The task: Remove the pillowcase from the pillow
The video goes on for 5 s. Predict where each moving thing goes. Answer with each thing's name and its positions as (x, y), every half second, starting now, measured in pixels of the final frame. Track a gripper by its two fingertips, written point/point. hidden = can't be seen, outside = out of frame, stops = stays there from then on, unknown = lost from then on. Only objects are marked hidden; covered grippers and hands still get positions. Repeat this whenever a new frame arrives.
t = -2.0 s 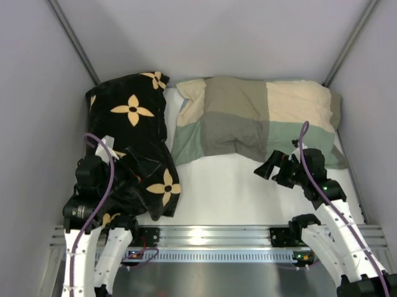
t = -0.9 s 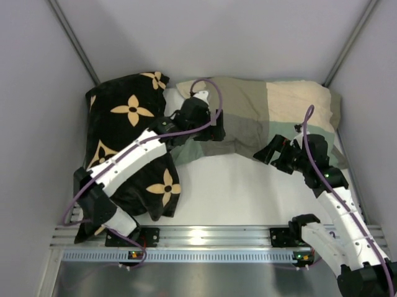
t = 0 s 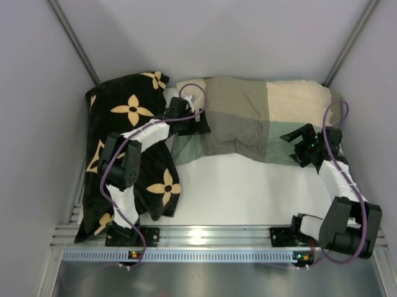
patchwork pillowcase with blue back: (257, 119) (257, 119) (255, 126) (251, 131) (248, 131) (243, 134) (239, 132) (237, 134) (234, 137) (237, 142) (227, 137)
robot's left gripper: (193, 134)/(210, 132) (204, 132)/(204, 132) (203, 121)/(203, 121) (207, 128)/(207, 128) (209, 128)/(209, 128) (203, 129)/(203, 129) (201, 131)/(201, 131) (202, 135)/(202, 135) (200, 140)/(200, 140) (205, 147)/(205, 147) (192, 131)/(192, 131)
robot's right gripper: (281, 137)/(290, 154) (284, 136)/(291, 154) (274, 147)/(284, 162) (270, 150)/(280, 162) (261, 165)/(272, 171) (258, 164)/(266, 177) (263, 150)/(271, 161) (264, 147)/(270, 161) (277, 131)/(279, 133) (279, 116)/(286, 121) (269, 146)/(281, 158)

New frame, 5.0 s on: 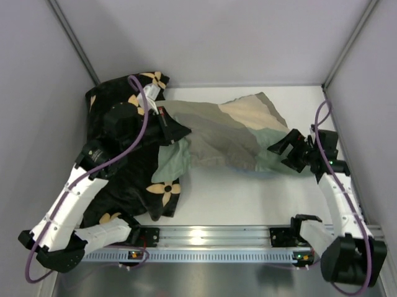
patchwork pillowcase with blue back: (226, 137) (210, 140) (207, 140) (208, 140) (213, 149) (212, 158) (214, 152) (207, 148) (198, 144) (194, 144) (205, 152)
robot's left gripper: (190, 130)/(190, 130) (164, 132)/(164, 132) (164, 134)/(164, 134) (166, 138)/(166, 138) (171, 140)/(171, 140) (167, 146)/(167, 146) (171, 137)/(171, 137) (166, 145)/(166, 145) (168, 152)/(168, 152) (167, 156)/(167, 156) (166, 156)/(166, 156)
robot's right gripper: (269, 148)/(281, 160) (273, 157)/(285, 170) (267, 156)/(277, 166) (271, 159)/(271, 159) (291, 123)/(292, 124) (275, 142)/(287, 143) (255, 176)/(267, 185) (249, 161)/(256, 173) (236, 149)/(243, 164) (236, 144)/(237, 144) (256, 128)/(256, 129)

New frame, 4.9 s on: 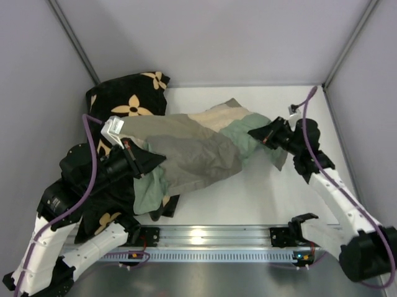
patchwork pillowcase with blue back: (197, 150) (237, 162) (246, 138) (246, 123) (244, 132) (241, 138) (244, 140) (246, 153) stops
robot's left gripper: (165, 157)/(165, 157) (173, 155)/(173, 155) (198, 129)/(198, 129) (186, 116)/(186, 116) (167, 122)/(167, 122) (197, 105)/(197, 105) (190, 99)/(199, 91) (183, 97)/(203, 93) (242, 137)/(262, 144) (255, 150)/(274, 158) (260, 160)/(278, 168)
robot's right gripper: (248, 132)/(249, 132) (282, 134)/(282, 134) (277, 116)/(277, 117) (276, 105)/(276, 105) (307, 108)/(307, 109) (280, 106)/(281, 106) (281, 102)/(281, 104) (284, 102)/(292, 114) (289, 127)/(301, 137) (289, 147)/(301, 156) (298, 149)/(310, 159)

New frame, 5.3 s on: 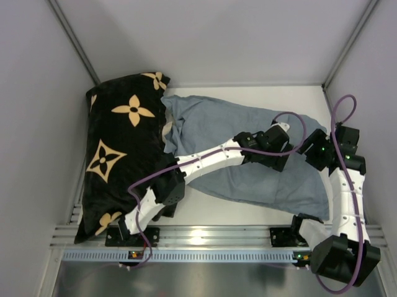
patchwork pillowcase with blue back: (246, 153) (246, 153) (246, 153) (246, 153) (244, 153) (243, 151) (234, 149) (226, 149) (226, 151) stops
cream pillow with yellow stripe: hidden hidden hidden (247, 154) (246, 153) (244, 152) (235, 149) (226, 148) (227, 151) stops
black pillow with tan flowers: (127, 152) (127, 152) (127, 152) (127, 152) (127, 152) (127, 152) (122, 152) (115, 153) stops
robot's left gripper: (262, 159)/(281, 167) (259, 161)/(275, 168) (256, 158)/(262, 160) (237, 152)/(237, 152) (236, 161)/(236, 161) (234, 159)/(234, 159) (193, 139)/(193, 139) (192, 138)/(204, 138) (227, 152)/(242, 160) (231, 167)/(247, 176) (239, 169)/(243, 171)
robot's right gripper: (295, 149)/(306, 159) (293, 149)/(303, 159) (280, 155)/(290, 163) (265, 160)/(277, 165) (258, 166)/(270, 169) (272, 169)/(273, 170) (274, 171)/(274, 171) (271, 170)/(271, 170) (271, 173)/(271, 173) (268, 175)/(268, 175) (266, 175)/(266, 176)

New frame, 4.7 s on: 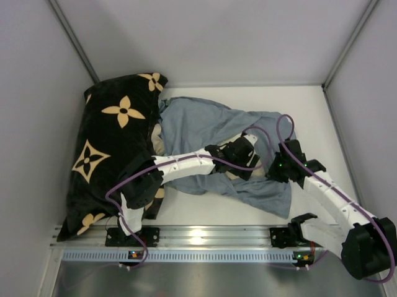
patchwork pillowcase with blue back: (226, 152) (226, 152) (225, 143) (225, 139) (224, 140) (220, 145) (220, 150) (215, 154) (214, 159) (212, 161) (207, 157)
cream pillow with yellow stripe: (227, 152) (227, 152) (226, 143) (225, 137) (221, 139) (218, 147) (215, 154) (213, 156) (211, 160) (212, 167) (209, 168)
black pillow with tan flowers: (115, 153) (115, 153) (115, 153) (115, 153) (114, 153) (107, 153) (104, 154) stops
robot's left gripper: (233, 166)/(249, 175) (242, 168)/(242, 168) (231, 140)/(231, 140) (230, 130)/(230, 130) (224, 121)/(224, 121) (194, 142)/(194, 142) (187, 158)/(187, 158) (186, 160)/(186, 160) (186, 164)/(186, 164) (187, 165)/(187, 165) (171, 155)/(171, 155)
robot's right gripper: (266, 176)/(267, 176) (265, 175)/(266, 175) (262, 169)/(263, 170) (256, 174)/(257, 174) (253, 177)/(253, 177) (258, 169)/(258, 169) (256, 170)/(266, 173) (260, 157)/(271, 158) (258, 154)/(268, 154) (256, 161)/(258, 161) (273, 160)/(273, 160)

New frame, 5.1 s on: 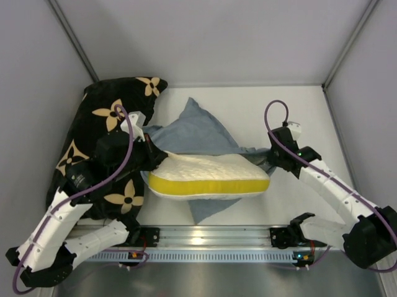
patchwork pillowcase with blue back: (205, 155) (206, 155) (209, 146) (209, 142) (209, 140) (209, 140) (209, 140) (209, 139) (216, 137) (232, 135) (243, 137)
cream pillow with yellow stripe: (208, 168) (214, 166) (222, 155) (228, 147) (228, 146) (228, 146) (229, 145) (231, 142) (241, 137) (262, 136) (269, 141)
robot's left gripper: (165, 154)/(165, 154) (186, 166)/(186, 166) (210, 163)/(210, 163) (220, 155)/(220, 155) (221, 153)/(221, 153) (222, 153)/(222, 153) (224, 155)/(224, 155) (224, 157)/(225, 157) (202, 143)/(222, 144) (171, 156)/(192, 151) (170, 152)/(189, 146)
robot's right gripper: (273, 158)/(274, 158) (261, 144)/(274, 147) (254, 166)/(263, 169) (243, 172)/(253, 177) (243, 174)/(252, 180) (245, 178)/(254, 184) (245, 177)/(254, 184) (248, 172)/(248, 172) (271, 151)/(272, 152) (293, 148)/(293, 149) (293, 158)/(294, 158)

